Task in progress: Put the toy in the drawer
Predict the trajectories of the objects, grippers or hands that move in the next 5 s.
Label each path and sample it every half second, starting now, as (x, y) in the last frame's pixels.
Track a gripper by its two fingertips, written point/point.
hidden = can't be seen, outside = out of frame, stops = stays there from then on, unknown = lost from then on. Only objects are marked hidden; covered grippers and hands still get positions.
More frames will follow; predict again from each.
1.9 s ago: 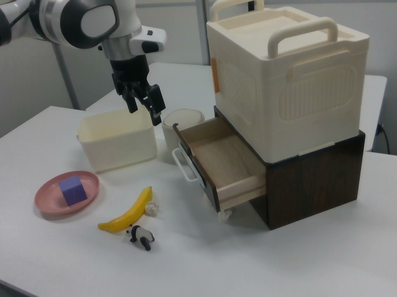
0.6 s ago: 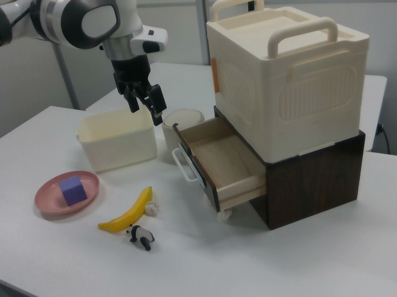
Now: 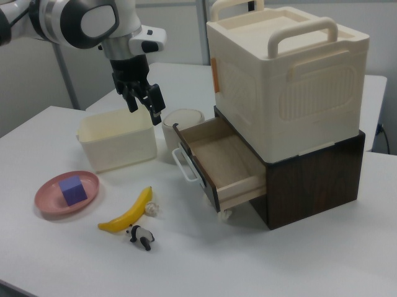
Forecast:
panda toy: (141, 236) (141, 236) (141, 236) (141, 236) (141, 236) (141, 236) (139, 238) (136, 241) stops
black robot gripper: (133, 111)/(156, 124) (124, 137)/(141, 148) (115, 162)/(126, 172) (110, 185)/(115, 194) (129, 193)/(128, 205) (147, 201)/(141, 216) (148, 207)/(139, 223) (141, 211)/(131, 228) (135, 217)/(125, 233) (133, 223)/(123, 240) (136, 232)/(126, 249)

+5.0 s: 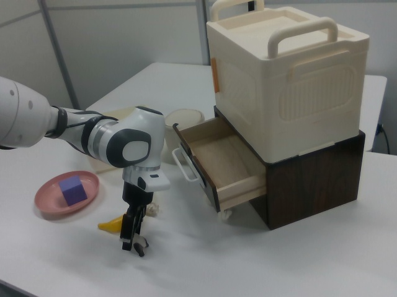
panda toy: (135, 243) (140, 236) (146, 200) (162, 169) (181, 141) (198, 121) (210, 125) (211, 144) (212, 164) stops
black robot gripper: (136, 233)/(127, 249) (138, 237)/(134, 244) (142, 202)/(142, 208) (157, 173)/(158, 178) (174, 146)/(176, 151) (191, 125)/(193, 130) (204, 128)/(207, 133) (197, 132)/(201, 138) (189, 136)/(196, 143) (168, 117)/(187, 128) (148, 107)/(176, 119)

